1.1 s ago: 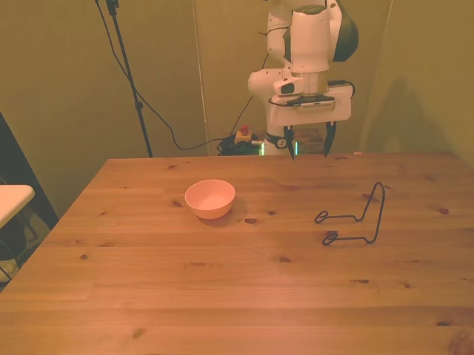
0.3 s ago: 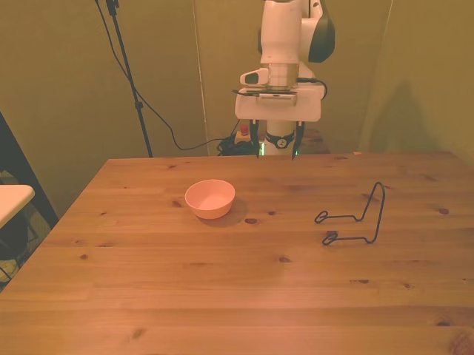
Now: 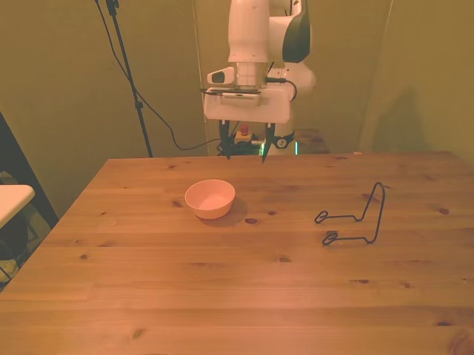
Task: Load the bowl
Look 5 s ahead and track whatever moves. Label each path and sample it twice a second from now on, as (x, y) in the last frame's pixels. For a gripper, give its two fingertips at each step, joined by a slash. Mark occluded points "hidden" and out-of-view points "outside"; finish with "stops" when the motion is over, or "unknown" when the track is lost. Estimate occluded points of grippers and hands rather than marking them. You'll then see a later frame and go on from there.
pink bowl: (210, 199) (210, 199) (210, 199) (210, 199) (210, 201) (210, 203) (264, 193) (318, 183) (340, 192) (349, 197) (352, 203)
gripper: (229, 157)/(260, 160) (219, 189)/(250, 195) (216, 202)/(246, 209) (217, 202)/(235, 206) (223, 206)/(229, 208) (233, 204)/(233, 204) (306, 167)/(306, 167) (348, 161)/(348, 161) (354, 173)/(354, 173) (363, 176)/(363, 176) (364, 180)/(364, 180)

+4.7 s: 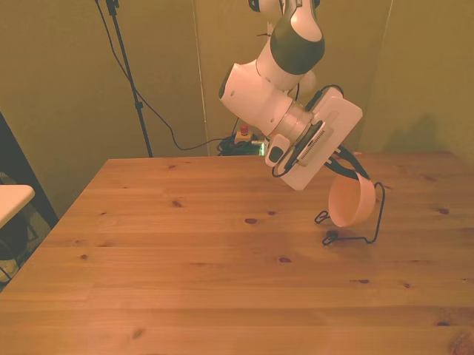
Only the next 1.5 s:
pink bowl: (352, 199) (352, 206) (352, 209) (353, 212)
gripper: (363, 178)/(363, 178) (363, 184)/(363, 184) (363, 189)/(363, 189) (363, 191)/(367, 187)

